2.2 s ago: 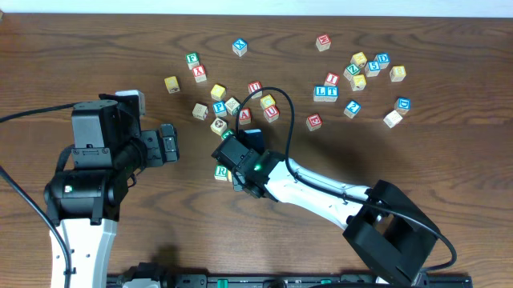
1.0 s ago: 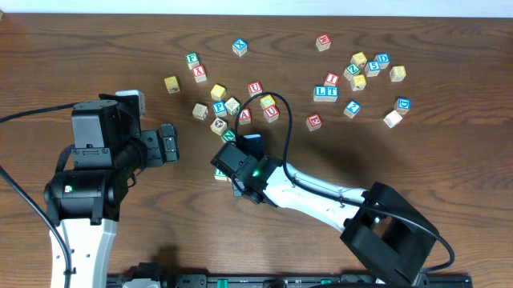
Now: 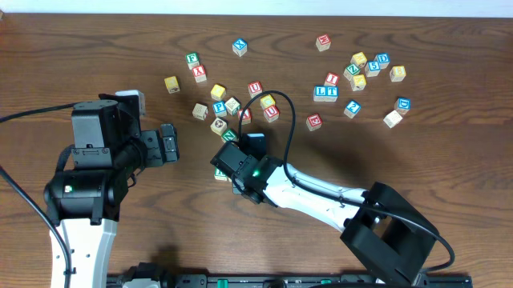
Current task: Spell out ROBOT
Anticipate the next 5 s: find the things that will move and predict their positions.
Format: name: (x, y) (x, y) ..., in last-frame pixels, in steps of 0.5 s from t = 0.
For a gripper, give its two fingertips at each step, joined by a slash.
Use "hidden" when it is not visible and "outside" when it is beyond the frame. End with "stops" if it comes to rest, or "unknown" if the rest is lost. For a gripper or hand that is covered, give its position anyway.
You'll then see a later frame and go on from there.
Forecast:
robot's right gripper: (249, 175)/(255, 175) (250, 175)/(256, 175) (251, 176)/(257, 176) (246, 176)/(261, 175) (244, 176)/(264, 175) (244, 166)/(268, 165) (261, 147)/(289, 144) (308, 112)/(336, 116) (323, 107)/(349, 111) (312, 111)/(334, 110) (307, 88)/(330, 88)

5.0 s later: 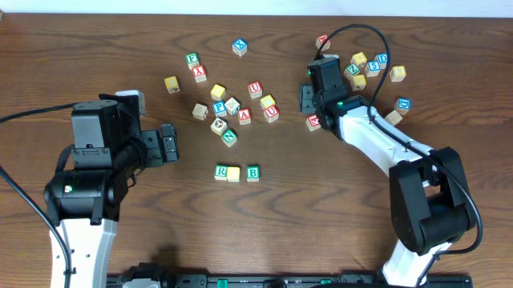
robot's right gripper: (307, 89)/(330, 90) (330, 86)/(340, 88) (333, 93)/(333, 93) (333, 91)/(333, 91) (335, 89)/(335, 89) (337, 96)/(337, 96) (333, 89)/(333, 89) (332, 82)/(332, 82) (333, 88)/(333, 88) (336, 94)/(336, 94) (334, 101)/(334, 101)

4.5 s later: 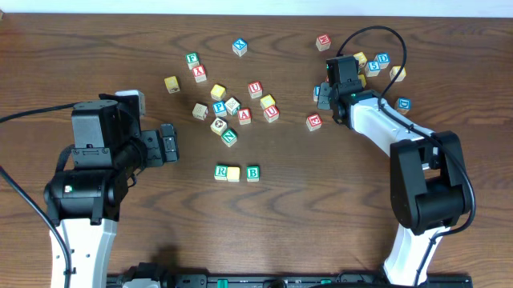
robot's right gripper: (336, 94)/(336, 94) (334, 101)/(334, 101) (328, 101)/(343, 104) (337, 96)/(343, 97) (339, 104)/(351, 107) (337, 107)/(350, 112) (331, 110)/(343, 115) (331, 109)/(343, 114) (333, 103)/(345, 108) (336, 107)/(342, 109) (337, 105)/(343, 107)

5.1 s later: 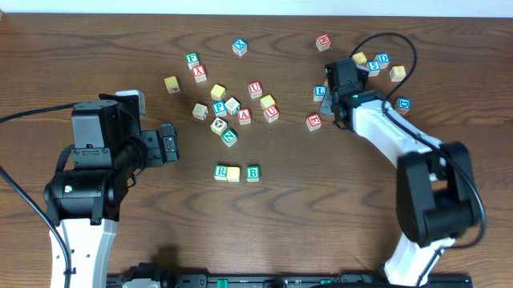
robot's right gripper: (339, 101)/(345, 103) (332, 114)/(339, 115) (297, 140)/(304, 140) (294, 161)/(300, 161) (285, 168)/(292, 168) (283, 173)/(290, 173) (282, 173)/(290, 173) (279, 173)/(293, 173) (279, 169)/(296, 169) (268, 156)/(292, 154) (284, 109)/(328, 108)

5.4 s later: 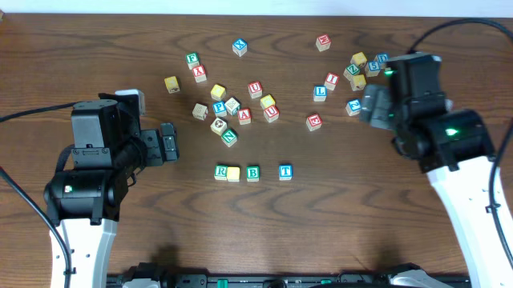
robot's left gripper: (129, 133)/(174, 130) (128, 131)/(174, 129) (147, 130)/(155, 130) (159, 106)/(161, 106) (184, 61)/(186, 61) (205, 74)/(206, 74) (215, 78)/(216, 78) (209, 78)/(224, 84) (210, 81)/(224, 87) (211, 88)/(225, 94) (212, 87)/(224, 93)
robot's right gripper: (374, 98)/(423, 109) (417, 93)/(465, 112) stops

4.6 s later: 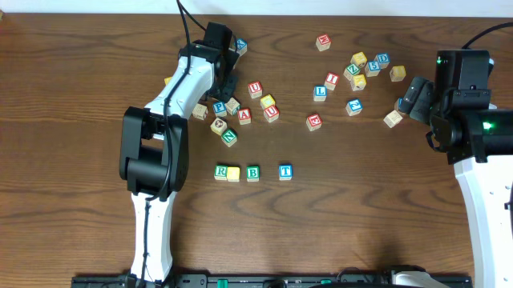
robot's left gripper: (211, 87)/(225, 93) (212, 87)/(224, 93) (212, 89)/(224, 95) (213, 90)/(223, 95) (214, 84)/(222, 87) (196, 61)/(207, 63) (213, 129)/(224, 131) (246, 177)/(256, 181) (236, 162)/(247, 164) (261, 147)/(271, 148) (262, 165)/(271, 165)

